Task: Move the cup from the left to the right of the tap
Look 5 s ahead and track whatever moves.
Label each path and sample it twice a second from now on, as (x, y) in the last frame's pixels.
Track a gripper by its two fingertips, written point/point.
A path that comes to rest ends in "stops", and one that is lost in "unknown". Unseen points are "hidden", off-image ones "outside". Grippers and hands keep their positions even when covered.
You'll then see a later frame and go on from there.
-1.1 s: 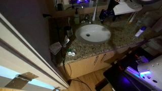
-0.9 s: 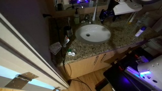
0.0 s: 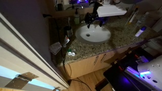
metal cup: (68, 31) (68, 31) (68, 31) (68, 31) (68, 31) (68, 31) (69, 31) (68, 32) (69, 29) (81, 19) (93, 9)
black robot gripper: (89, 28)/(100, 27) (85, 28)/(97, 28) (78, 28)/(90, 30) (70, 26)/(82, 29) (67, 26)/(78, 29) (66, 27)/(76, 31) (65, 29)/(74, 32) (66, 30)/(71, 32) (70, 28)/(71, 28) (82, 17)/(84, 17) (95, 6)/(97, 7)

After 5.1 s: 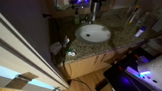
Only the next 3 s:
metal cup: (95, 7) (102, 7) (108, 6) (109, 8) (106, 12) (103, 15) (102, 15)
black robot gripper: (97, 5)/(98, 5) (103, 4)/(105, 5) (110, 4)/(112, 4) (111, 6)/(112, 7) (107, 10)/(108, 11) (104, 13)/(105, 14) (104, 14)/(105, 14)

